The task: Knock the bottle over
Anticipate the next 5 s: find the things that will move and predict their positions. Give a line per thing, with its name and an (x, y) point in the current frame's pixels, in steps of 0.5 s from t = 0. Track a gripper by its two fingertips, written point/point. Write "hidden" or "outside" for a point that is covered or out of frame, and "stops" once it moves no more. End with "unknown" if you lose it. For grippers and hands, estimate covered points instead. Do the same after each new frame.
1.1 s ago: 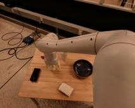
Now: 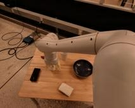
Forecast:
white plastic bottle: (52, 64) (52, 64) (52, 64) (52, 64) (52, 64) (52, 64) (52, 64) (52, 64) (52, 64) (58, 68) (65, 74)
robot's right gripper: (47, 71)/(60, 70) (47, 71)/(60, 70) (47, 71)/(60, 70) (47, 71)/(60, 70) (47, 71)/(60, 69) (47, 65)/(60, 64) (44, 62)/(56, 61) (45, 59)/(57, 57) (47, 60)/(58, 58) (53, 61)/(65, 60) (56, 62)/(68, 61)

